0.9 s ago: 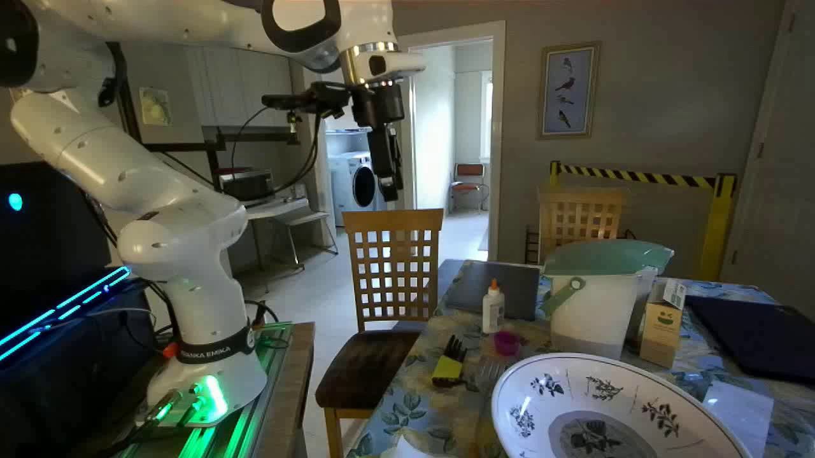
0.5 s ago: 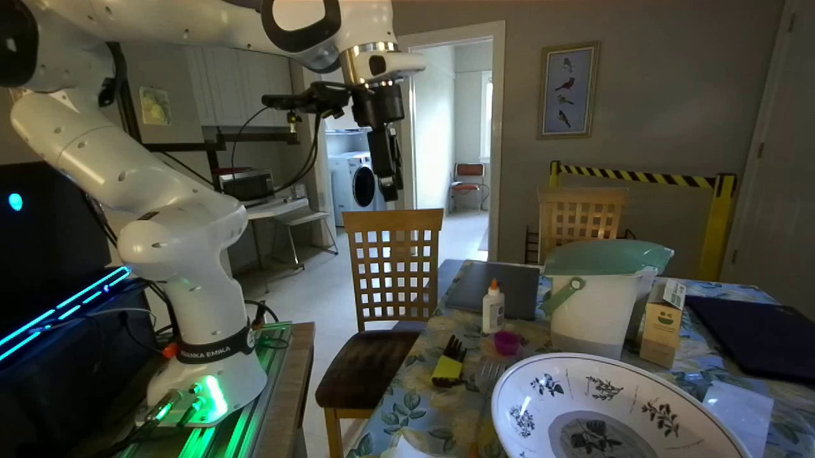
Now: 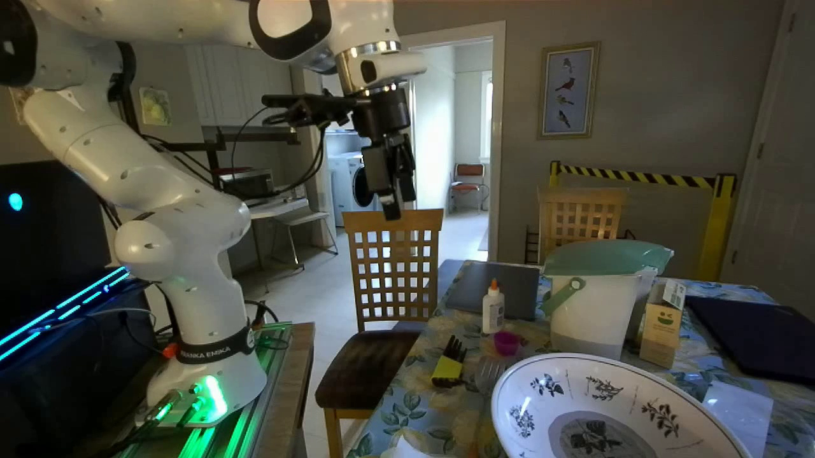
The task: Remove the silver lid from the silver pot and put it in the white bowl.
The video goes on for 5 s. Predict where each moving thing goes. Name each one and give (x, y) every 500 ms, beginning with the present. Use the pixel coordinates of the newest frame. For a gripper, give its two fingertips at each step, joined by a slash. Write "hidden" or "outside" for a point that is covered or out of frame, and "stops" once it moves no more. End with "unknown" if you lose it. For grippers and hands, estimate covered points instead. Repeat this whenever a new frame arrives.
gripper: (395, 219)/(411, 202) (369, 329)/(412, 291) outside/(434, 413) outside outside outside outside outside outside outside outside

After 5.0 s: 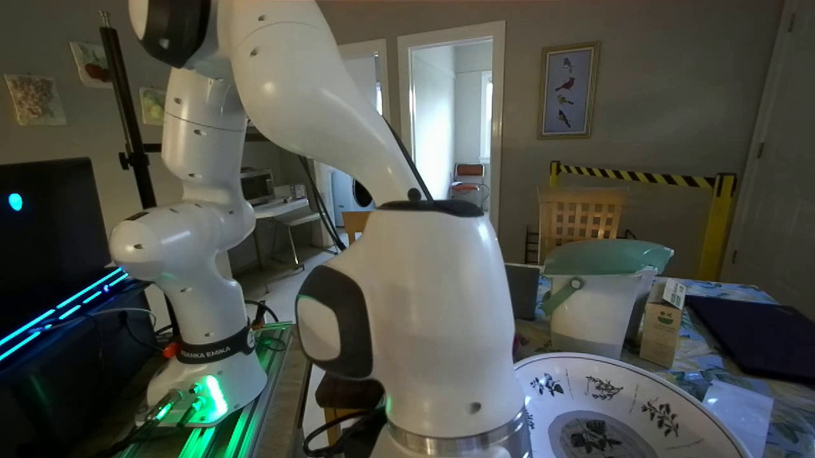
silver lid with black knob: hidden hidden hidden (603, 381) (606, 385) (609, 393) (634, 427) (629, 423) (621, 431) (613, 438) (610, 439)
gripper: outside outside (621, 430)/(629, 412) (590, 357)/(590, 346) (589, 360)/(589, 348) (601, 371)/(601, 359) (628, 413)/(626, 399) (626, 412)/(623, 399) (618, 424)/(615, 411) (614, 430)/(610, 417) (617, 435)/(606, 402)

